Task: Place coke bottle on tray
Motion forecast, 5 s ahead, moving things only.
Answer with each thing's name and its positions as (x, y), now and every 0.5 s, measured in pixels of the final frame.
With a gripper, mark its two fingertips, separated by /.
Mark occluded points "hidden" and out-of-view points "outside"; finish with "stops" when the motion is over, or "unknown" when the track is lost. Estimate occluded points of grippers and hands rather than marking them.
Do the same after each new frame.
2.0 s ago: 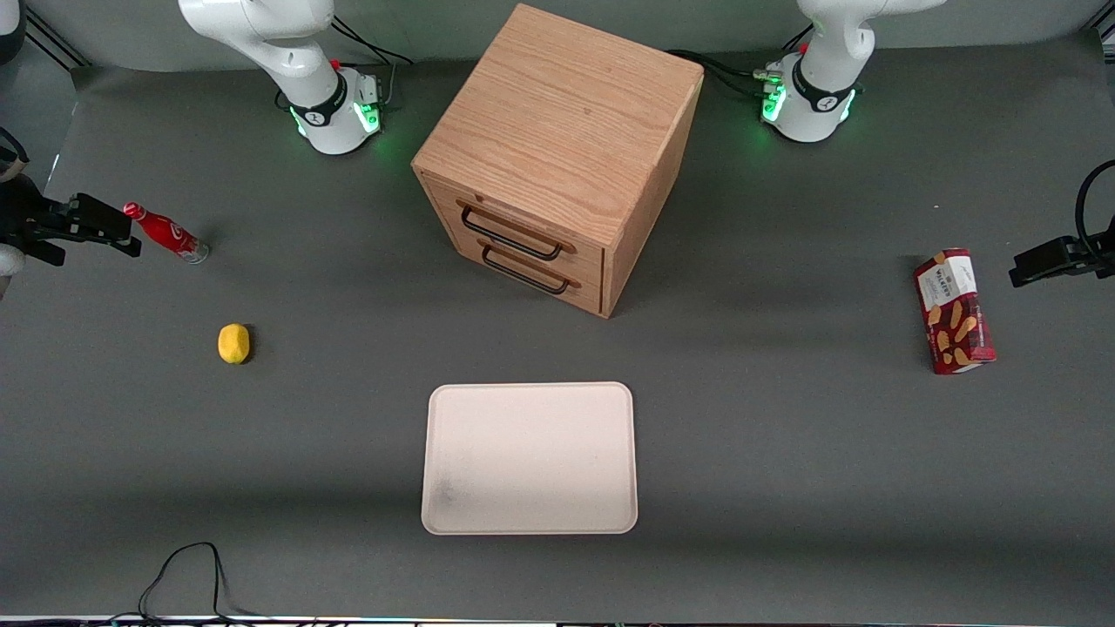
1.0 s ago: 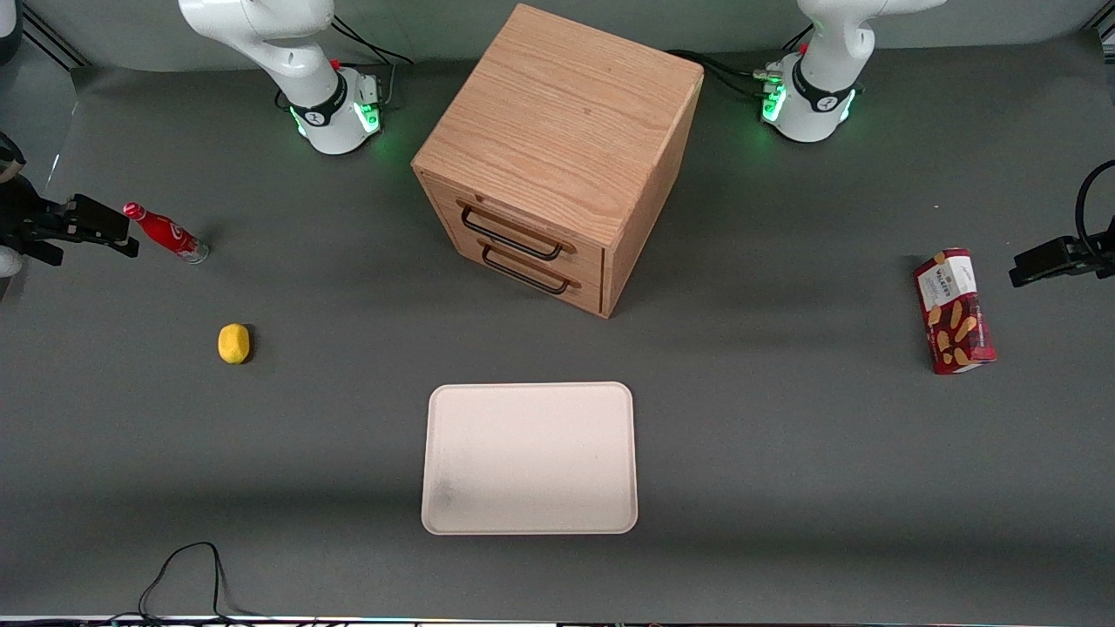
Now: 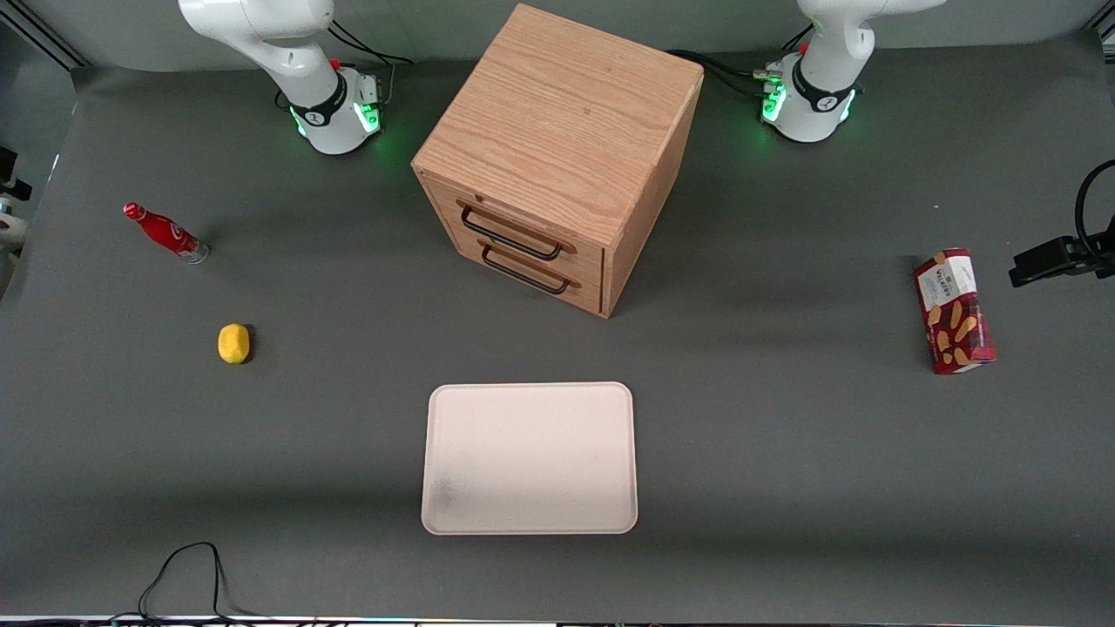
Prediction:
red coke bottle: (169, 233) (169, 233) (169, 233) (169, 233) (169, 233) (169, 233) (169, 233) (169, 233) (174, 233) (169, 230) (99, 221)
gripper: outside/(31, 198) outside/(25, 141) outside/(23, 119) (2, 156)/(58, 148) (63, 199)/(113, 191) (102, 218)/(147, 211) (120, 225)/(163, 219) (126, 226)/(169, 219) (144, 226)/(160, 223) (140, 224)/(155, 221) (52, 210)/(72, 206)

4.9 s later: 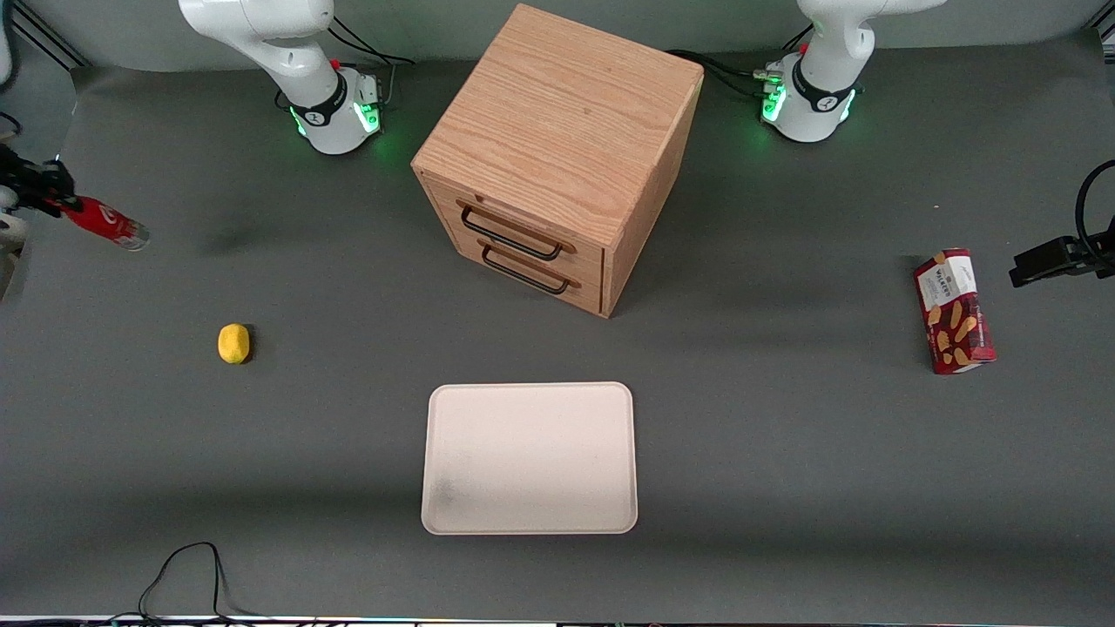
red coke bottle: (103, 221) (66, 216) (83, 233) (208, 294) (333, 356) (399, 402) (421, 435) (440, 463) (449, 476) stops
gripper: (63, 214)/(82, 209) outside (14, 242)/(39, 233) (157, 339)/(183, 328) (322, 366)/(346, 356) (374, 402)/(396, 392) (394, 435)/(416, 426) (419, 460)/(438, 451) (431, 475)/(450, 467) (434, 476)/(452, 468) (423, 481)/(468, 463)

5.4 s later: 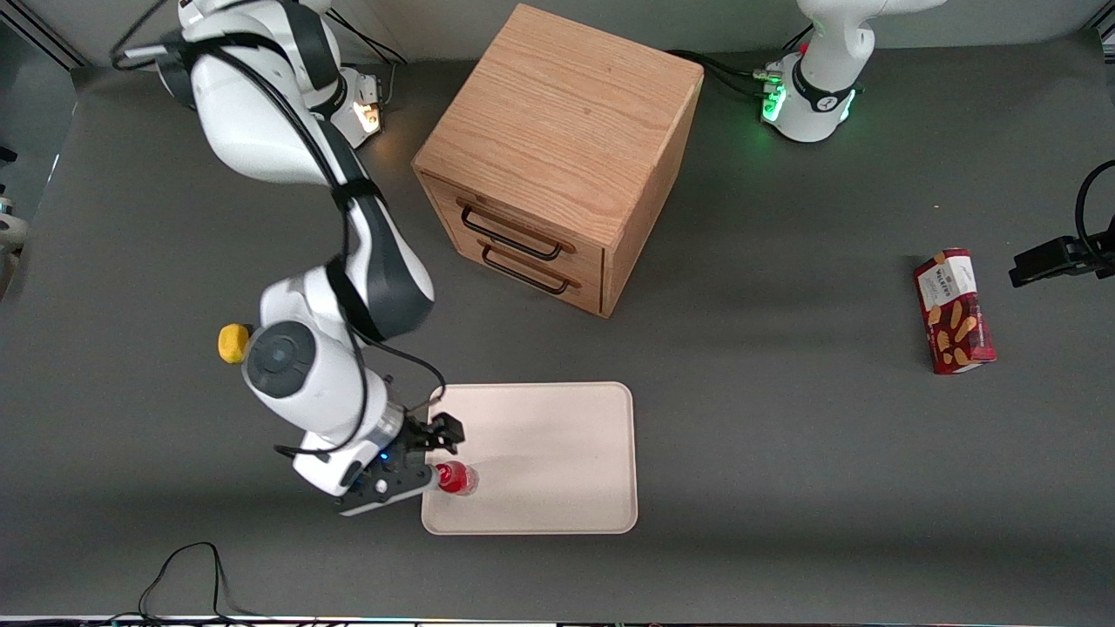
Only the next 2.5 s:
gripper: (396, 467)/(452, 449) (271, 344)/(337, 331) (124, 250)/(186, 246) (71, 219)/(131, 214) (75, 251)/(139, 245) (74, 259)/(140, 253)

